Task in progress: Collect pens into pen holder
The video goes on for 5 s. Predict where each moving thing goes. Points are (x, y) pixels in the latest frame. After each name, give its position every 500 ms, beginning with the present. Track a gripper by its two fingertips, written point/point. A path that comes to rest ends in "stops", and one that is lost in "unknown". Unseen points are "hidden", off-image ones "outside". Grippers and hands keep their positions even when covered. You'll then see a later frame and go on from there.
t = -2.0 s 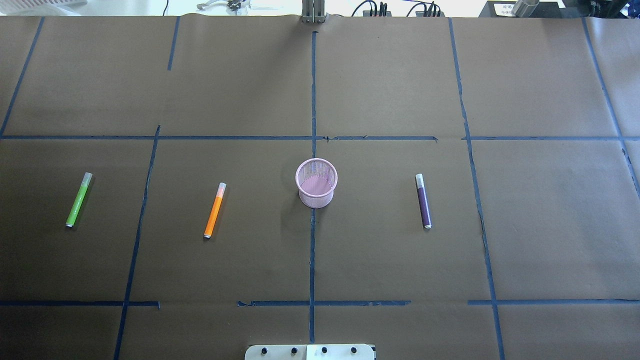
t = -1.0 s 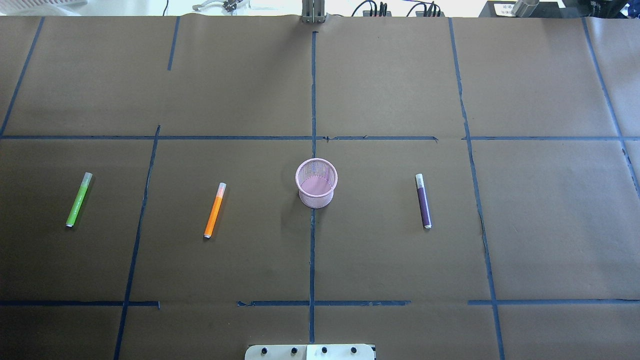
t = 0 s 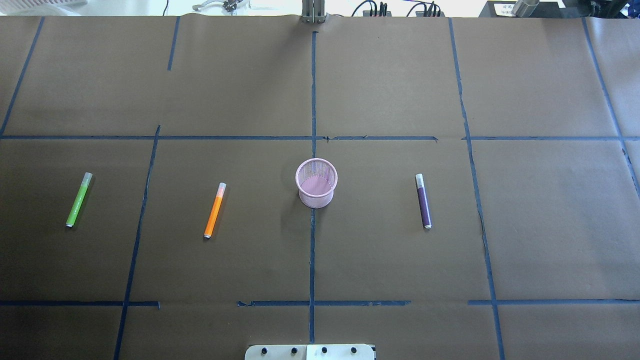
green pen: (79, 200) (79, 200) (79, 200) (79, 200) (79, 200) (83, 198) (100, 188) (117, 178) (131, 169) hidden hidden
robot's left gripper: outside outside (31, 170)/(65, 176) (63, 179)/(97, 185) (69, 189)/(98, 196) (75, 193)/(92, 197) (81, 194)/(87, 196) (95, 183)/(101, 185) (148, 160)/(154, 163) (236, 157)/(242, 160) (295, 136)/(302, 139)

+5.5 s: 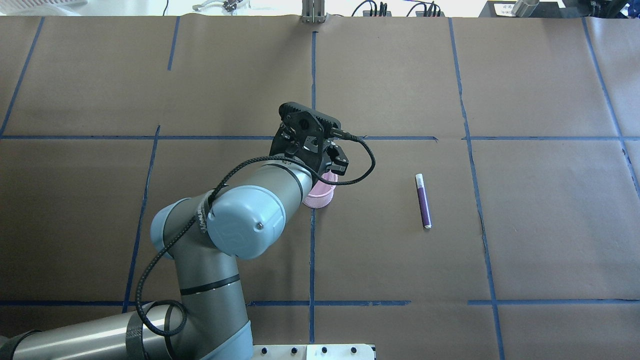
robot's left gripper: (322, 136)/(330, 139) (319, 164)/(327, 168) (315, 170)/(339, 180) (298, 144)/(336, 154) (257, 141)/(295, 136) (252, 143)/(288, 135) (251, 145)/(287, 136) (249, 145)/(286, 137) stops

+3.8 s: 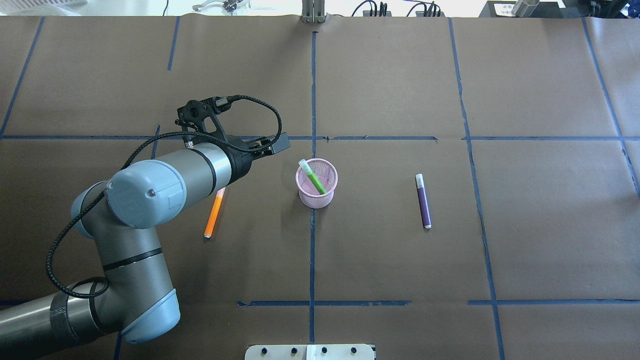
yellow pen: hidden hidden hidden hidden hidden hidden (627, 122) (538, 100) (420, 113) (345, 136) (328, 149)
robot's left gripper: (248, 146)/(284, 138) (247, 148)/(283, 139) (247, 149)/(283, 140) (247, 149)/(283, 139) (247, 149)/(283, 139) (248, 149)/(284, 139) (248, 148)/(284, 139) (247, 148)/(283, 138) (233, 151)/(268, 142) (209, 159)/(242, 151) (206, 159)/(239, 151)
robot's right gripper: outside outside outside outside outside outside (635, 114)/outside (537, 81)/(543, 83) (418, 93)/(424, 96) (342, 126)/(348, 128) (327, 137)/(333, 139)

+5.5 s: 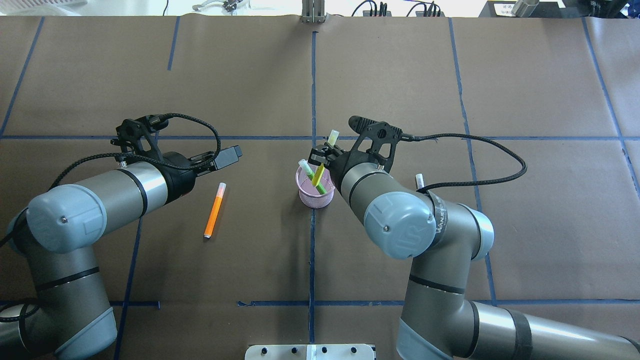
yellow pen: (324, 158) (325, 168) (326, 178) stops
orange pen: (215, 210) (215, 210) (215, 210) (215, 210) (215, 210) (215, 210) (215, 210) (215, 210) (215, 210) (215, 209) (235, 189)
robot's left gripper: (205, 160)/(238, 151) (203, 166)/(237, 158) (191, 167)/(230, 168) (190, 177)/(227, 182) (196, 184)/(233, 189) (199, 188)/(235, 193) (204, 193)/(228, 198) (206, 195)/(226, 199) (211, 199)/(225, 202) (215, 200)/(221, 202) (234, 181)/(241, 183)
robot's right gripper: (325, 148)/(332, 149) (309, 154)/(339, 160) (314, 148)/(354, 158) (353, 157)/(392, 167) (383, 168)/(422, 178) (391, 171)/(430, 180) stops

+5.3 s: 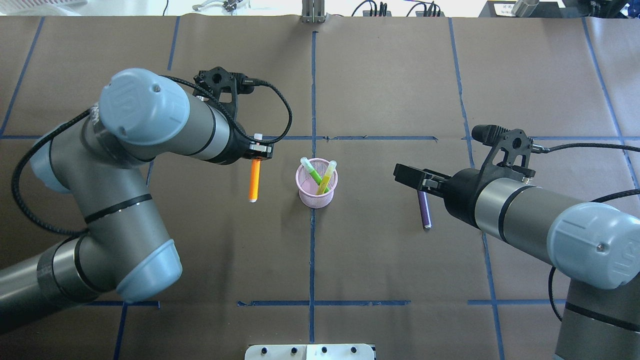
orange pen: (255, 168) (301, 154) (306, 158) (309, 161) (323, 180) stops
robot's left gripper: (255, 155)/(262, 156) (294, 142)/(301, 142) (301, 142)/(308, 142) (301, 143)/(312, 142) (291, 146)/(331, 144) (285, 154)/(326, 151) (262, 175)/(300, 173) (259, 179)/(297, 177) (257, 180)/(295, 178) (257, 180)/(295, 178) (253, 182)/(290, 180)
robot's right gripper: (397, 170)/(436, 180) (409, 174)/(448, 184) (413, 178)/(452, 186) (415, 179)/(453, 188) (420, 187)/(458, 196) (429, 189)/(467, 196) (414, 182)/(455, 182) (412, 181)/(448, 178) (408, 188)/(435, 186) (411, 195)/(426, 194) (416, 195)/(428, 195)

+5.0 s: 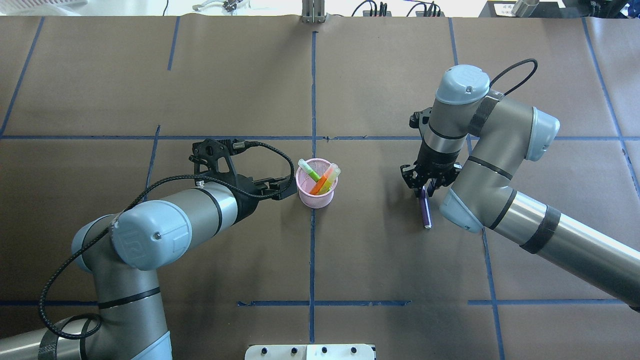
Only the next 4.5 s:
purple pen: (423, 201) (424, 201) (416, 192) (397, 180) (368, 172) (339, 164) hidden hidden (314, 190) (314, 190)
robot's left gripper: (254, 181)/(291, 180) (243, 185)/(279, 183) (240, 185)/(276, 184) (241, 184)/(277, 183) (237, 185)/(273, 183) (228, 183)/(264, 182) (225, 176)/(261, 176) (206, 151)/(242, 152) (148, 121)/(184, 128) (78, 93)/(116, 105)
robot's right gripper: (416, 195)/(428, 195) (419, 195)/(426, 195) (412, 186)/(419, 186) (393, 169)/(401, 170) (351, 145)/(359, 147) (329, 145)/(337, 147) (325, 155)/(333, 157) (320, 161)/(334, 164) (325, 155)/(367, 165) (398, 133)/(442, 138)

